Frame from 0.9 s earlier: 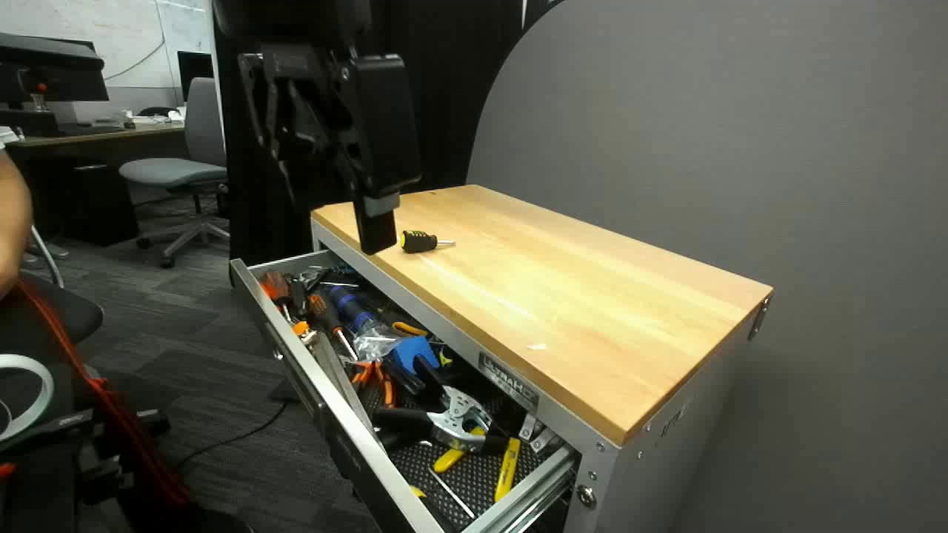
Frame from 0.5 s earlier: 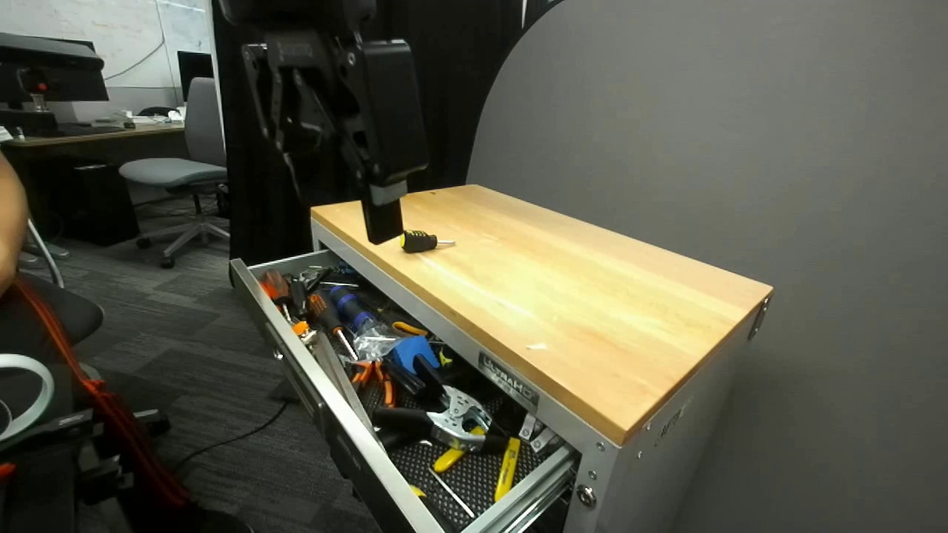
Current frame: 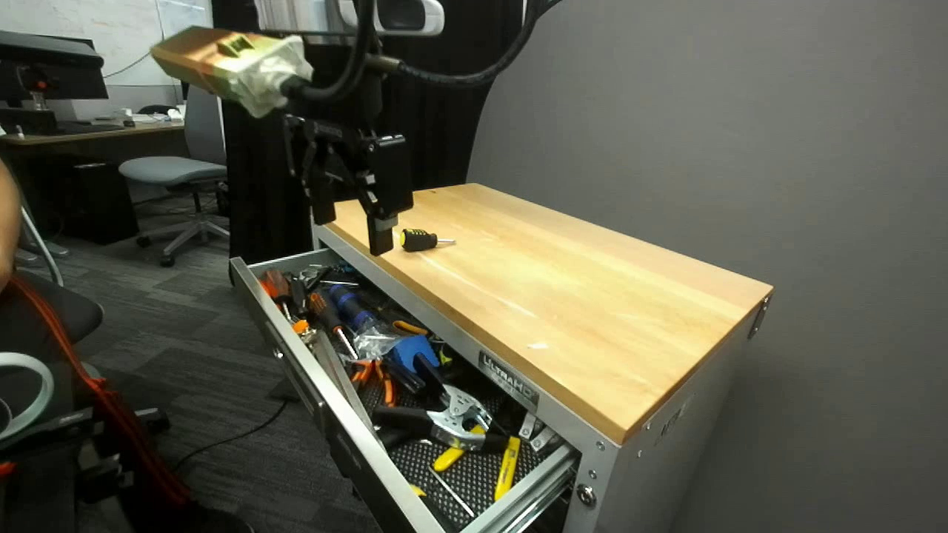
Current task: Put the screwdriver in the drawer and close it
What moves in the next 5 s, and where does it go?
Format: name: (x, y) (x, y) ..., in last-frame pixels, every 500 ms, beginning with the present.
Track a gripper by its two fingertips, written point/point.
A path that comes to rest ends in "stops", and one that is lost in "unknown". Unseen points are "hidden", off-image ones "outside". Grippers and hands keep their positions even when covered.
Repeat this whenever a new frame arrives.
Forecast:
black and yellow stubby screwdriver: (424, 241) (424, 241) (424, 241) (424, 241) (422, 244) (374, 261) (351, 288) (343, 334) hidden hidden hidden
wide metal tool drawer: (401, 394) (401, 394) (401, 394) (401, 394) (401, 394) (401, 394) (401, 394) (401, 394) (401, 394) (408, 393) (424, 388)
gripper: (383, 254)/(328, 227) (403, 232)/(363, 215) (428, 237)/(398, 218) (439, 251)/(418, 237) (431, 252)/(421, 245) (384, 271)/(373, 263) (364, 293)/(353, 284) (354, 322)/(331, 299) (298, 385)/(258, 344) (300, 441)/(286, 426) (349, 384)/(349, 384)

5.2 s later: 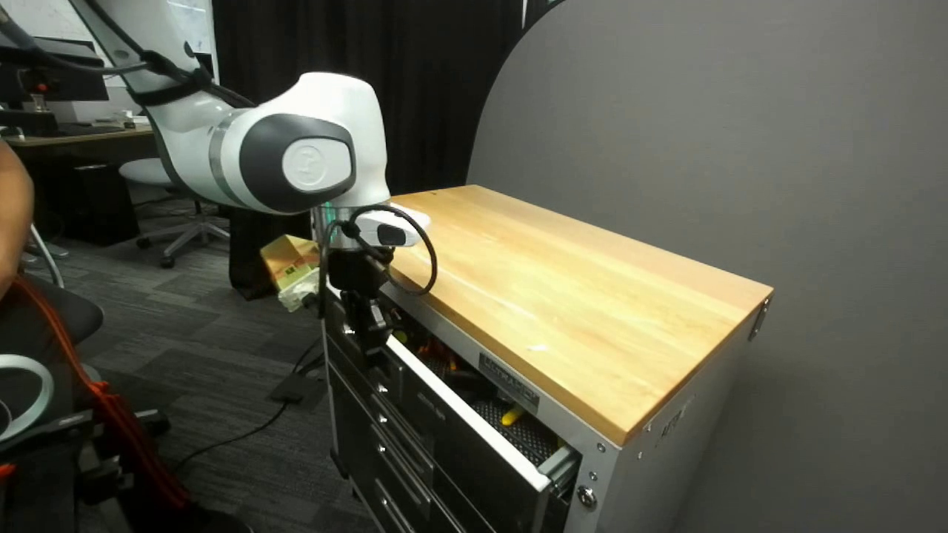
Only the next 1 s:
gripper: (371, 366)/(371, 366) (406, 345)/(406, 344) (407, 337)/(402, 331)

